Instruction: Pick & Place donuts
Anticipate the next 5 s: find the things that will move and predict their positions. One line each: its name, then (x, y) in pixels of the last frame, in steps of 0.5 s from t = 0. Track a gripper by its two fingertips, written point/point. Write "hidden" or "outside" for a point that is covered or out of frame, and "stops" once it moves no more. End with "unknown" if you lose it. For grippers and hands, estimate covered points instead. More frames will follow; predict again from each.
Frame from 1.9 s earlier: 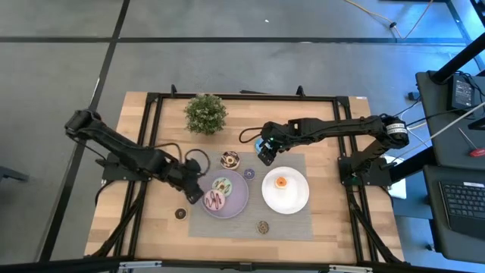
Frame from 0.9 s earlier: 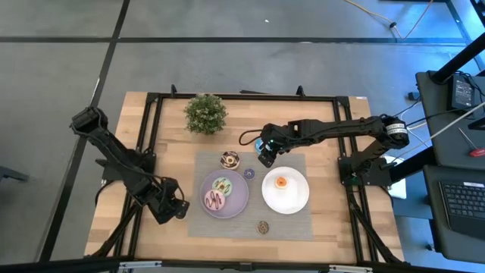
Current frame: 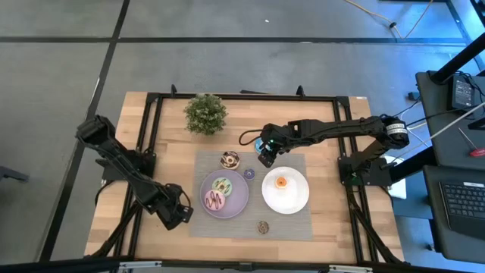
small dark chocolate donut: hidden hidden hidden (214, 149) (221, 144) (228, 142) (228, 142) (229, 142) (229, 141) (241, 146) (259, 153)
robot's left gripper: (175, 213)/(179, 215) (177, 214)/(180, 215) (182, 212)/(184, 212) (211, 165)/(211, 165) (220, 139)/(221, 139) (227, 140)/(228, 141) (228, 141)/(228, 141) (227, 140)/(228, 141) (227, 140)/(230, 143) (217, 140)/(222, 146) (214, 139)/(218, 145)
robot's right gripper: (262, 154)/(269, 146) (262, 155)/(269, 146) (254, 161)/(259, 153) (234, 172)/(236, 160) (232, 155)/(238, 142) (231, 150)/(237, 139) (230, 148)/(233, 140) (231, 145)/(232, 142) (231, 145)/(232, 143) (234, 146)/(235, 143) (285, 170)/(285, 169)

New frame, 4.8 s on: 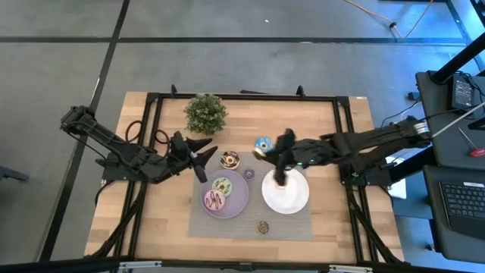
small dark chocolate donut: (259, 153) hidden hidden hidden hidden hidden hidden hidden hidden hidden (293, 185)
robot's right gripper: (261, 158)/(262, 156) (293, 185)/(294, 183) (293, 193)/(294, 192) (296, 194)/(297, 192) (297, 191)/(298, 190) (294, 189)/(294, 188) (293, 190)/(294, 188) (294, 189)/(296, 187) (294, 190)/(297, 187) (296, 188)/(299, 184) (301, 185)/(304, 181)

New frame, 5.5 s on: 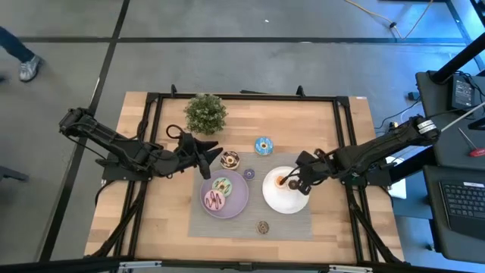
blue frosted donut: (264, 146) (264, 146) (264, 146) (264, 146) (264, 146) (264, 146) (263, 149) (261, 157) (259, 165) (257, 169) (255, 171)
robot's left gripper: (219, 143)/(223, 148) (221, 146)/(224, 151) (225, 143)/(228, 147) (225, 145)/(228, 149) (225, 145)/(228, 150) (225, 145)/(227, 150) (225, 147)/(228, 151) (233, 153)/(236, 157) (240, 168)/(244, 172) (243, 163)/(247, 166) (248, 167)/(252, 169)
robot's right gripper: (298, 176)/(301, 171) (283, 165)/(286, 160) (278, 147)/(281, 144) (269, 146)/(273, 143) (266, 147)/(273, 143) (267, 147)/(271, 145) (268, 145)/(270, 144) (265, 151)/(265, 149) (264, 163)/(265, 161) (262, 169)/(263, 166) (260, 169)/(261, 167)

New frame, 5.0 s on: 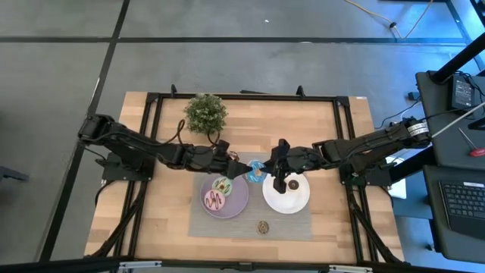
blue frosted donut: (255, 171) (255, 174) (255, 177) (249, 184) (236, 190) (234, 190) (235, 191) (236, 187) stops
robot's left gripper: (248, 167)/(252, 169) (252, 171)/(254, 172) (253, 171)/(254, 172) (248, 186)/(248, 187) (232, 189)/(233, 190) (232, 191)/(233, 192) (234, 191)/(235, 192) (235, 186)/(236, 187) (234, 185)/(237, 188) (233, 183)/(237, 187) (226, 179)/(230, 182)
robot's right gripper: (260, 169)/(261, 167) (260, 170)/(261, 167) (260, 174)/(261, 168) (274, 166)/(276, 154) stops

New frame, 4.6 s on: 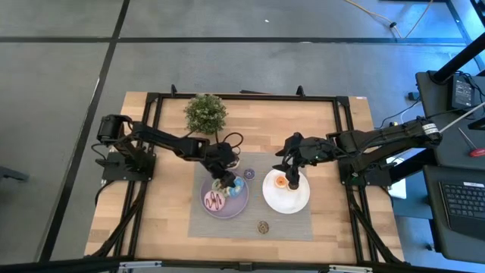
robot's left gripper: (231, 183)/(235, 187) (225, 178)/(229, 182) (225, 165)/(228, 169) (224, 149)/(228, 153) (225, 150)/(228, 155) stops
robot's right gripper: (273, 167)/(276, 156) (273, 167)/(276, 156) (265, 168)/(270, 158) (253, 174)/(258, 167) (251, 175)/(255, 170) (251, 174)/(254, 171) (252, 171)/(253, 169) (275, 185)/(276, 183) (274, 187)/(275, 185) stops

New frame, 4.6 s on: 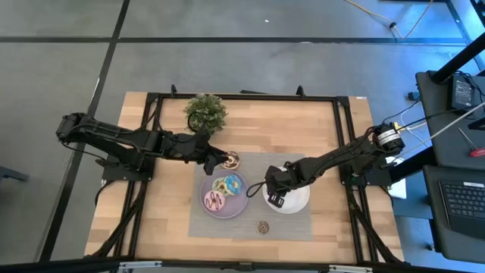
small brown sprinkled donut: (263, 227) (263, 227) (263, 227) (263, 227) (263, 227) (263, 227) (276, 210) (284, 200) hidden hidden hidden
robot's right gripper: (274, 189)/(275, 187) (274, 190)/(277, 185) (265, 206)/(266, 199) (266, 228)/(265, 221) (266, 227)/(266, 222) (266, 226)/(266, 224) (270, 220)/(270, 218) (287, 197)/(288, 195) (289, 197)/(289, 196) (290, 198)/(291, 193) (289, 191)/(291, 186)

